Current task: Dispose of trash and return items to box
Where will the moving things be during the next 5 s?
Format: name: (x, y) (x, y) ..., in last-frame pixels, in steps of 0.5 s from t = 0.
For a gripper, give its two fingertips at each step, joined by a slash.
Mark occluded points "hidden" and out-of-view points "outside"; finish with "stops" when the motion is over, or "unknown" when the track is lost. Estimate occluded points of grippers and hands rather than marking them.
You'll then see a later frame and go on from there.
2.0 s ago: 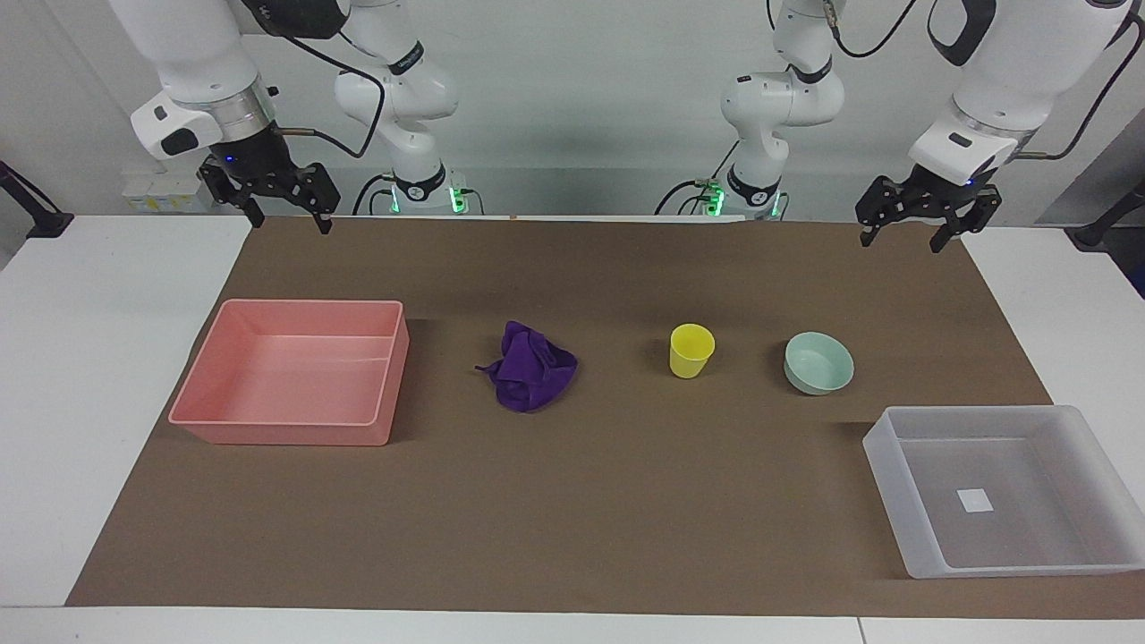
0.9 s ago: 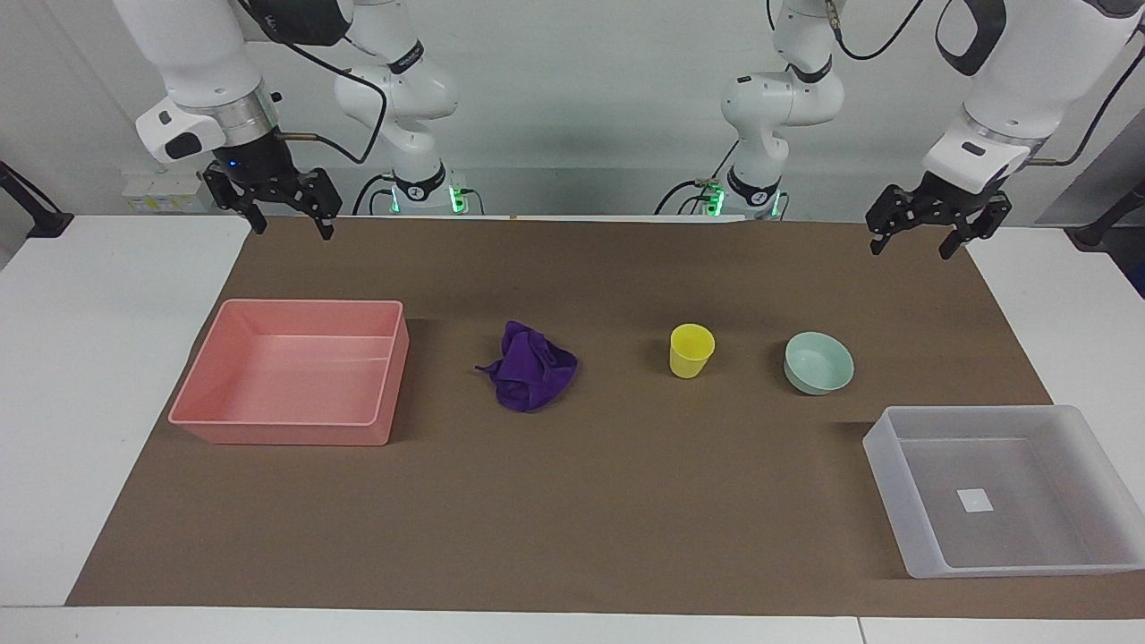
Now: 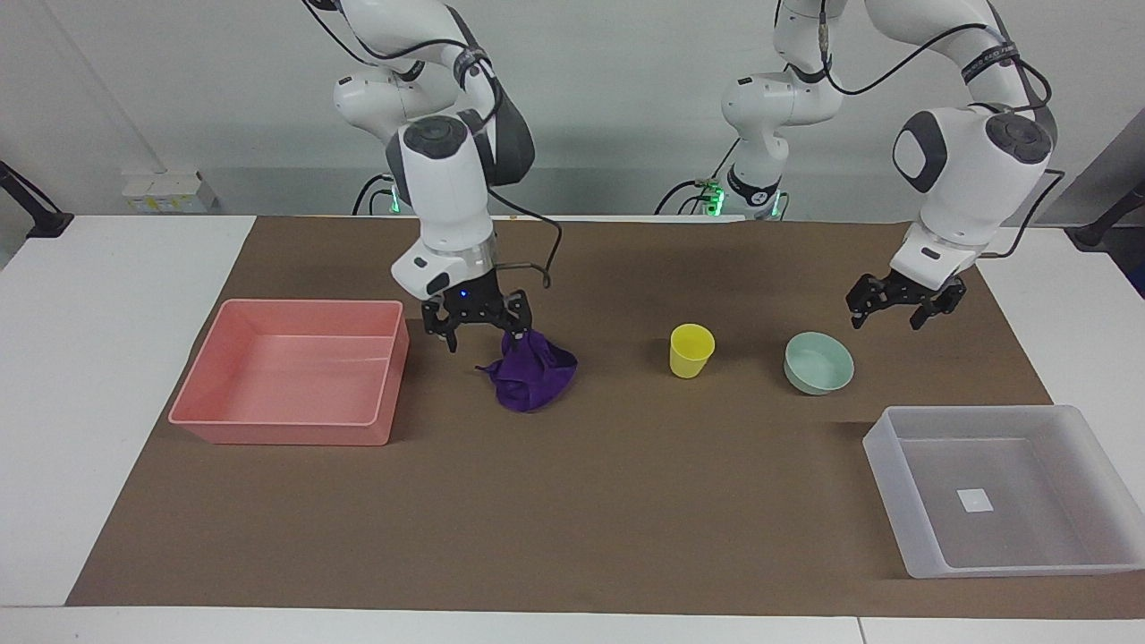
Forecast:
purple cloth: (531, 368) (531, 370) (531, 374) (522, 369) (472, 349) (372, 323) (319, 322) (314, 351) (324, 371) stops
mint green bowl: (818, 363) (818, 363) (818, 363) (818, 363) (840, 367) (893, 379) (971, 428) (1004, 481) (992, 505) (977, 513) (977, 513)
robot's left gripper: (860, 326)/(914, 326) (832, 356)/(882, 356) (819, 371)/(861, 370) (834, 374)/(843, 374) (859, 362)/(861, 362) (919, 373)/(920, 373) (1009, 424)/(1010, 424) (1032, 483)/(1033, 482) (1023, 502)/(1024, 502) (1008, 511)/(1012, 510) (996, 503)/(1042, 495)
robot's right gripper: (457, 350)/(513, 349) (494, 376)/(543, 372) (507, 373)/(543, 369) (524, 366)/(528, 366) (484, 323)/(488, 323) (368, 300)/(373, 300) (296, 305)/(301, 305) (298, 342)/(302, 342) (297, 350)/(325, 353) (267, 316)/(323, 324) (240, 248)/(300, 257)

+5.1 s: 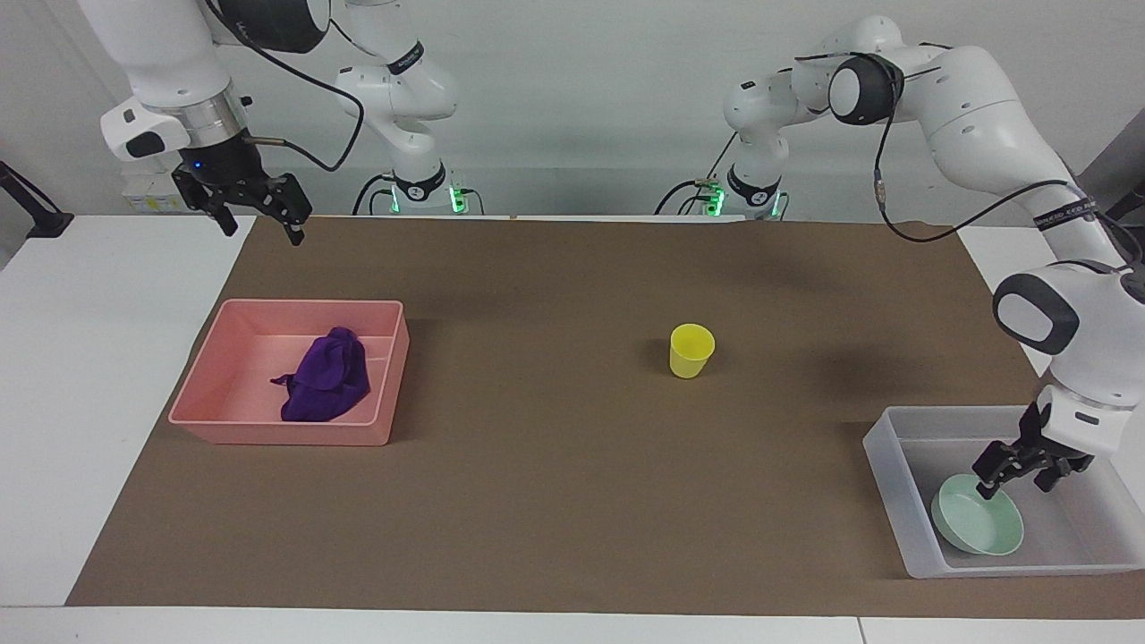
yellow cup: (691, 351) (691, 351) (691, 351) (691, 351) (691, 351) (692, 350) (717, 353) (825, 374) (943, 407) (989, 451) (996, 490)
robot's left gripper: (991, 493)/(1043, 486) (914, 403)/(973, 402) (807, 355)/(863, 359) (721, 347)/(773, 353) (686, 348)/(733, 353) (695, 358)/(713, 359) (721, 357)/(723, 357) (844, 378)/(846, 378) (974, 407)/(975, 406) (1024, 462)/(1026, 461) (1017, 493)/(1018, 492)
robot's right gripper: (234, 230)/(296, 238) (229, 217)/(292, 226) (241, 221)/(304, 228) (260, 219)/(322, 228) stops

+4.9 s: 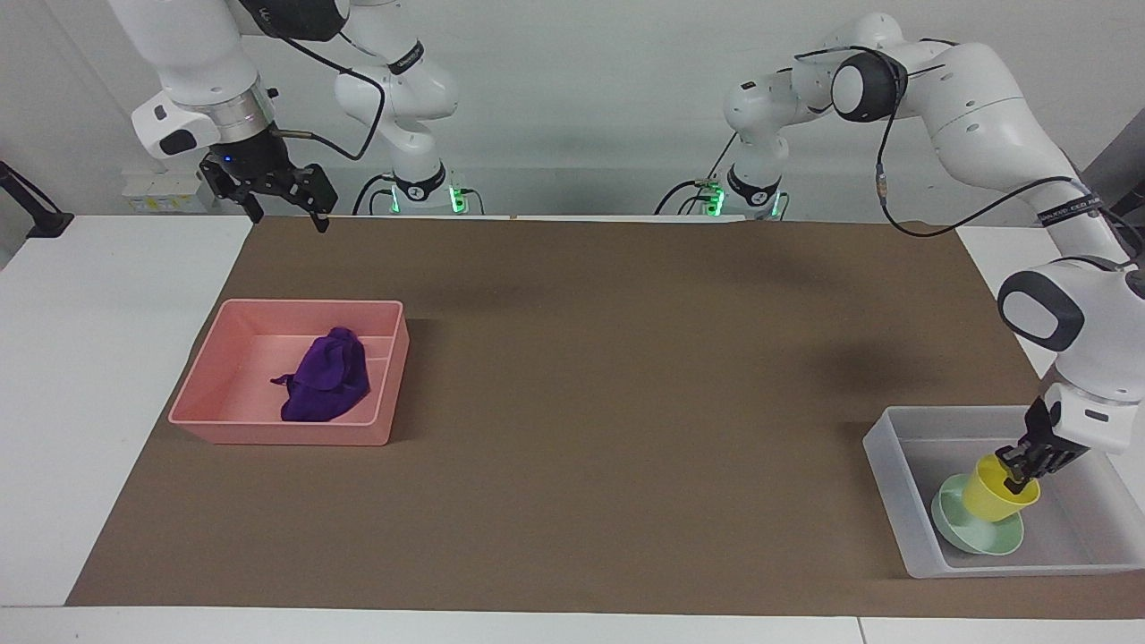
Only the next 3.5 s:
robot's left gripper: (1018, 489)/(1019, 489) (1004, 500)/(1005, 499) (986, 502)/(1010, 496) (973, 463)/(1032, 460) (896, 358)/(959, 363) (845, 296)/(907, 301) (870, 258)/(936, 263) (869, 251)/(934, 255)

